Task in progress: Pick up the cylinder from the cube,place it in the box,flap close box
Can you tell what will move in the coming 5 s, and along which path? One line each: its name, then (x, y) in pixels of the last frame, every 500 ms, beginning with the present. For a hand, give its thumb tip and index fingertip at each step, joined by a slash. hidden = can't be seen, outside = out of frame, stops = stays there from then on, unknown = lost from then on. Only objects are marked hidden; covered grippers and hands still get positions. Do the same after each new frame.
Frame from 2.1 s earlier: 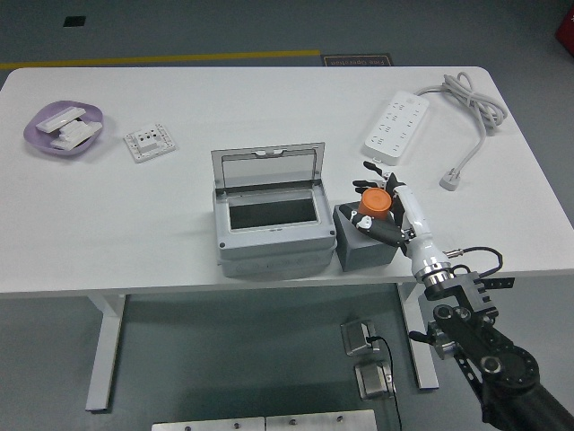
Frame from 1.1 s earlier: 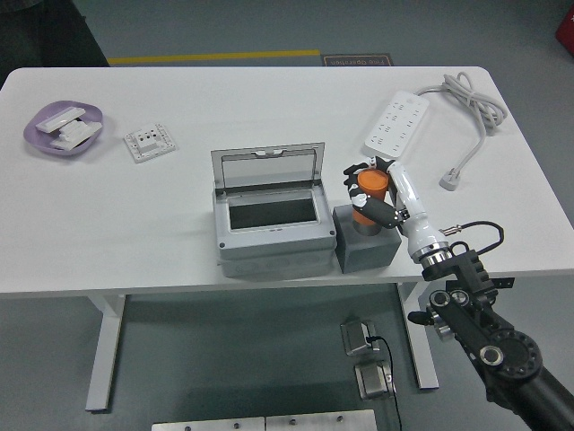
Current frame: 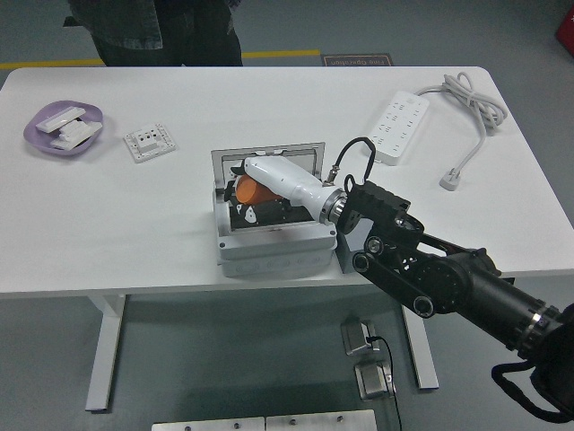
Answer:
orange cylinder: (263, 190) (267, 208) (279, 212) (295, 213) (297, 212) (290, 212) (279, 217) stops
transparent hinged box lid: (268, 167) (268, 167) (268, 167) (268, 167) (268, 167) (268, 167) (268, 167) (268, 167) (268, 168) (269, 173) (270, 179)
white and black robot hand: (240, 207)/(228, 185) (244, 227)/(229, 193) (238, 232)/(217, 199) (229, 233)/(211, 182) (215, 224)/(196, 169) (210, 197)/(194, 141) (235, 163)/(227, 111) (259, 164)/(255, 117) (259, 186)/(252, 137) (256, 203)/(247, 153) (252, 222)/(239, 169)
human hand: outside outside outside outside outside (320, 172)/(326, 198) (359, 162)/(367, 185) outside outside (248, 65)/(260, 83) (252, 152)/(269, 176)

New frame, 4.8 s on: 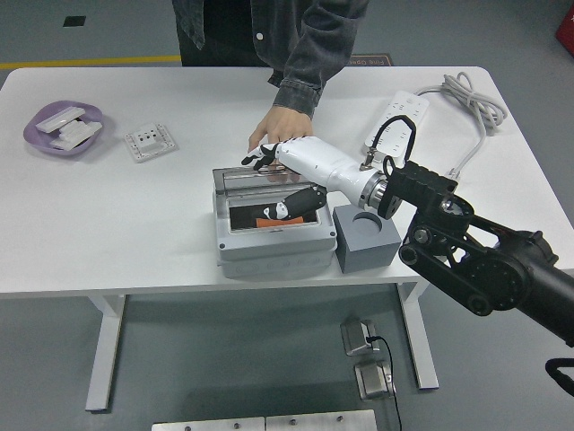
transparent hinged box lid: (270, 177) (271, 182) (273, 187) (274, 189) (274, 189) (273, 192) (273, 205) stops
white and black robot hand: (253, 214)/(242, 163) (250, 234)/(236, 180) (251, 252)/(237, 198) (254, 264)/(239, 209) (260, 257)/(246, 203) (273, 218)/(263, 168) (284, 241)/(274, 193) (304, 223)/(301, 175) (349, 198)/(354, 161) (403, 167)/(406, 142) (425, 165)/(420, 143)
human hand: (250, 153)/(268, 176) (254, 152)/(269, 175) (256, 153)/(271, 177) (255, 151)/(272, 180) (249, 147)/(272, 181) (252, 150)/(272, 181) (255, 153)/(272, 181) (182, 131)/(201, 134) outside outside outside

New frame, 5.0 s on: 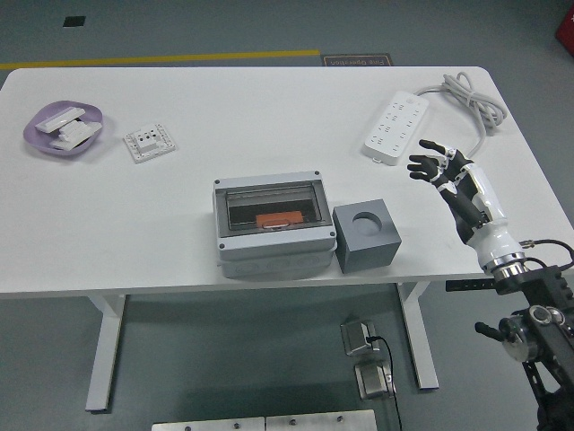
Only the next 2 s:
white and black robot hand: (425, 165)/(420, 143) (428, 172)/(421, 150) (431, 171)/(426, 148) (433, 164)/(429, 146) (438, 151)/(439, 132)

